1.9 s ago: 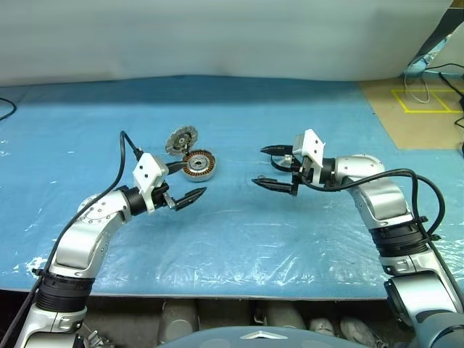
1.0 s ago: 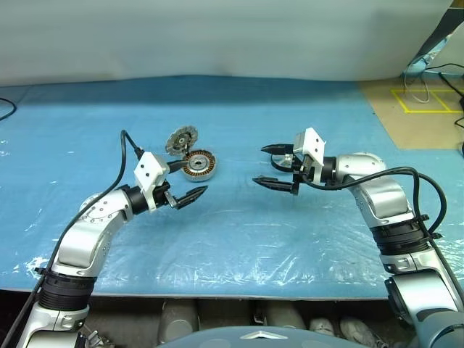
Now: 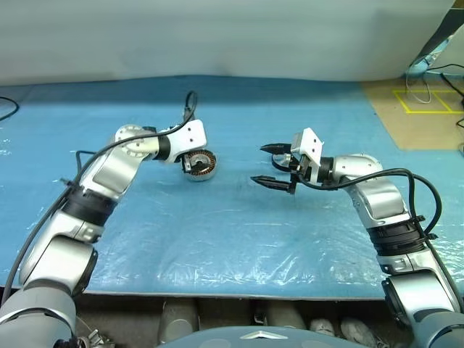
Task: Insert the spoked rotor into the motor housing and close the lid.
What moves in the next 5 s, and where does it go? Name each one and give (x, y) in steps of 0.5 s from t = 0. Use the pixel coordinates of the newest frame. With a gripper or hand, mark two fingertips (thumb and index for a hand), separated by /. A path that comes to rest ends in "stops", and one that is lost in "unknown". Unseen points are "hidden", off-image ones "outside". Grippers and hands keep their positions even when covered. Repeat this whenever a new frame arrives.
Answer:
motor housing with copper coils: (199, 165) (199, 165) (199, 165) (201, 165) (201, 165) (201, 165) (202, 165) (203, 165) (203, 165) (205, 175) (213, 196)
round metal lid: (185, 139) (186, 139) (185, 139) (185, 139) (185, 139) (185, 139) (190, 137) (191, 136) (190, 138) (188, 150) (199, 166)
left gripper: (194, 151)/(201, 170) (193, 154)/(198, 179) (193, 154)/(199, 180) (192, 155)/(195, 183) (199, 158)/(201, 185) (198, 156)/(199, 183) (200, 156)/(201, 183) (203, 158)/(205, 184) (202, 160)/(199, 179) (207, 165)/(203, 191) (218, 182)/(208, 212)
right gripper: (260, 149)/(250, 178) (260, 155)/(249, 183) (262, 160)/(250, 188) (263, 160)/(250, 188) (264, 161)/(251, 188) (265, 161)/(252, 187) (265, 160)/(251, 187) (266, 161)/(251, 187) (267, 162)/(252, 189) (267, 162)/(252, 189) (268, 167)/(255, 196)

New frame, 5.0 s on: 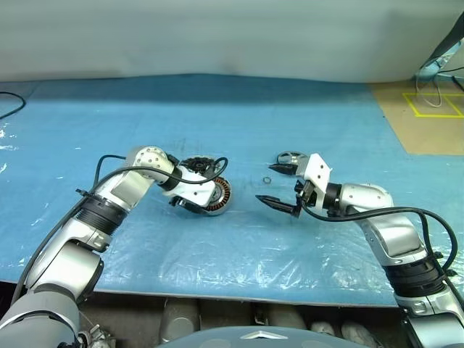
round metal lid: (199, 166) (205, 172) (215, 170) (212, 169) stops
small metal ring: (267, 180) (267, 180) (266, 180) (264, 179) (262, 178) (260, 178) (235, 164) stops
left gripper: (218, 182)/(208, 212) (222, 185)/(210, 219) (223, 184)/(209, 216) (217, 185)/(215, 218) (213, 186)/(217, 217) (210, 186)/(218, 215) (210, 183)/(219, 212) (198, 175)/(207, 201) (192, 170)/(203, 196) (196, 165)/(204, 191) (199, 167)/(208, 193)
right gripper: (268, 167)/(255, 196) (268, 169)/(255, 198) (268, 167)/(255, 197) (269, 168)/(255, 192) (270, 170)/(255, 192) (270, 172)/(257, 194) (270, 170)/(256, 192) (256, 160)/(240, 182) (240, 151)/(226, 174) (239, 156)/(223, 176) (235, 161)/(229, 170)
human hand on the left: outside outside outside outside outside (267, 183)/(255, 178) (327, 141)/(321, 136) outside outside outside outside
human hand on the right: outside outside outside (437, 293)/(440, 306) (429, 287)/(433, 301) (420, 280)/(425, 294) (420, 279)/(425, 294) (426, 290)/(425, 306) outside outside outside

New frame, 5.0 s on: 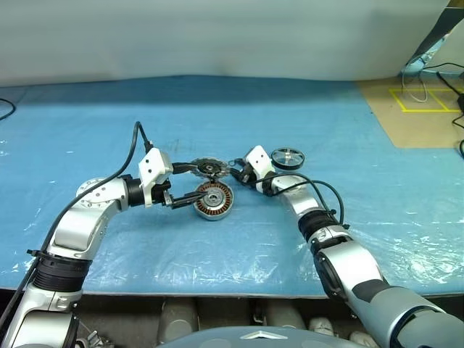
small metal ring: (232, 163) (232, 163) (230, 163) (230, 163) (228, 163) (225, 163) (226, 162) (224, 162) (236, 156) (253, 168) (240, 188)
left gripper: (199, 167)/(208, 193) (200, 167)/(209, 194) (200, 167)/(210, 194) (177, 165)/(194, 186) (174, 169)/(193, 190) (173, 172)/(192, 193) (174, 175)/(193, 196) (175, 174)/(193, 196) (181, 171)/(198, 193) (194, 173)/(207, 198) (189, 196)/(200, 223)
right gripper: (235, 161)/(229, 170) (244, 165)/(239, 170) (246, 171)/(242, 177) (242, 165)/(233, 178) (239, 162)/(229, 170) (233, 162)/(225, 167) (229, 161)/(224, 166) (226, 160)/(222, 164) (237, 153)/(233, 157) (255, 164)/(250, 169) (240, 183)/(236, 191)

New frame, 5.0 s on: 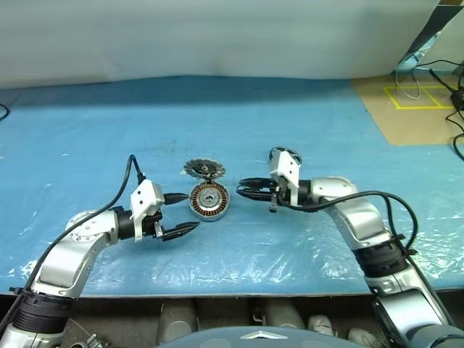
small metal ring: (240, 188) (217, 189) (208, 196) (205, 199) (207, 197) stops
left gripper: (189, 196)/(200, 223) (183, 203)/(199, 226) (189, 197)/(206, 223) (183, 201)/(200, 225) (180, 204)/(198, 227) (180, 202)/(198, 225) (181, 200)/(199, 223) (182, 202)/(201, 225) (182, 201)/(201, 224) (179, 204)/(198, 226) (175, 210)/(194, 232)
right gripper: (240, 183)/(236, 191) (217, 183)/(214, 193) (208, 191)/(206, 199) (205, 194)/(203, 202) (207, 191)/(205, 200) (208, 190)/(206, 199) (206, 192)/(205, 201) (207, 188)/(206, 205) (204, 188)/(203, 198) (203, 191)/(202, 195) (206, 193)/(206, 196)

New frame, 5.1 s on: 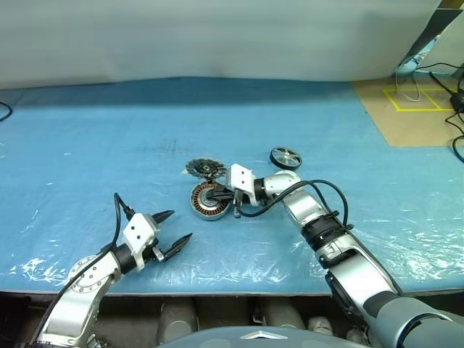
spoked rotor: (286, 158) (286, 158) (289, 159) (289, 159) (289, 159) (287, 159) (279, 162) (271, 165) (250, 172) (227, 186) (217, 189)
left gripper: (175, 211)/(193, 233) (174, 214)/(191, 236) (179, 207)/(196, 230) (186, 198)/(204, 220) (194, 188)/(211, 210) (197, 184)/(214, 206) (193, 191)/(209, 214) (189, 199)/(204, 221) (185, 203)/(199, 226) (182, 204)/(196, 228) (180, 202)/(196, 225)
right gripper: (207, 193)/(207, 196) (210, 189)/(209, 193) (225, 179)/(224, 183) (251, 168)/(248, 173) (277, 157)/(271, 164) (290, 152)/(283, 159) (282, 155)/(276, 163) (273, 159)/(269, 167) (255, 166)/(252, 175) (232, 179)/(230, 191) (222, 180)/(221, 193)

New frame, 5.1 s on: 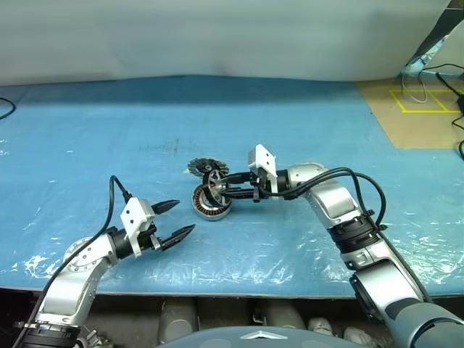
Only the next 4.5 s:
round metal lid: (208, 168) (208, 168) (207, 168) (206, 169) (207, 168) (208, 167) (207, 167) (208, 169) (209, 179) (212, 195)
spoked rotor: (216, 189) (215, 192) (212, 197) (211, 197) (211, 197) (211, 197) (211, 197) (211, 197) (211, 197) hidden
left gripper: (180, 202)/(196, 225) (181, 202)/(197, 225) (182, 202)/(197, 225) (183, 201)/(199, 224) (179, 192)/(196, 212) (160, 169)/(182, 179) (144, 132)/(169, 131) (192, 131)/(197, 131) (221, 154)/(224, 158) (232, 195)/(235, 199)
right gripper: (220, 180)/(220, 193) (220, 183)/(219, 196) (220, 176)/(218, 199) (217, 177)/(215, 193) (210, 187)/(209, 191) (210, 189)/(209, 192) (237, 182)/(236, 185) (242, 183)/(241, 186) (246, 184)/(244, 187) (246, 183)/(246, 186)

